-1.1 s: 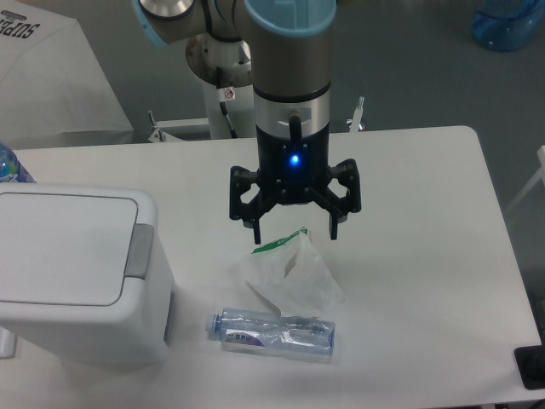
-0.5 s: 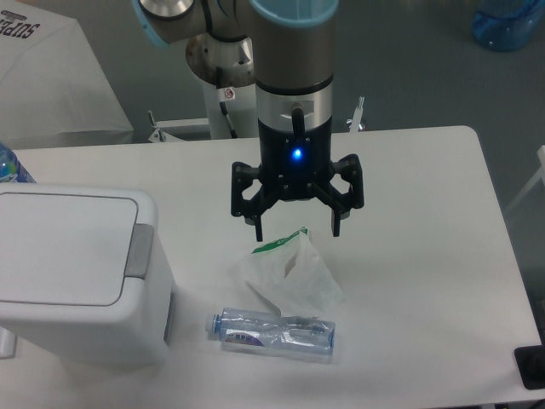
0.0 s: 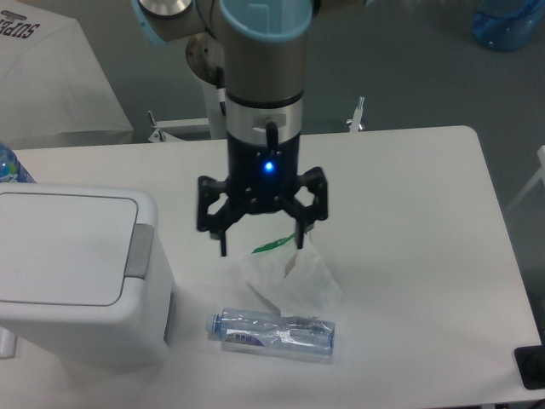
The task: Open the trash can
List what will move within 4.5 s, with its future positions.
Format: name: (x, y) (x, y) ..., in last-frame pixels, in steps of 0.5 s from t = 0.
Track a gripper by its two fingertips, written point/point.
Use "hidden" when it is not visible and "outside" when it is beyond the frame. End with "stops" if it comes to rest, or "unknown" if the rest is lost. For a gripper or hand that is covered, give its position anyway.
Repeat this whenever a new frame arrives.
white trash can lid: (65, 248) (65, 248) (65, 248) (65, 248) (65, 248) (65, 248) (38, 231) (4, 213) (4, 217) (4, 217)
gripper: (282, 256)/(210, 263) (226, 270)/(157, 278) (206, 272)/(136, 278) (200, 273)/(131, 278) (200, 273)/(131, 279) (200, 274)/(132, 279) (200, 274)/(132, 279) (200, 274)/(130, 280) (253, 280)/(175, 293) (296, 273)/(221, 278)

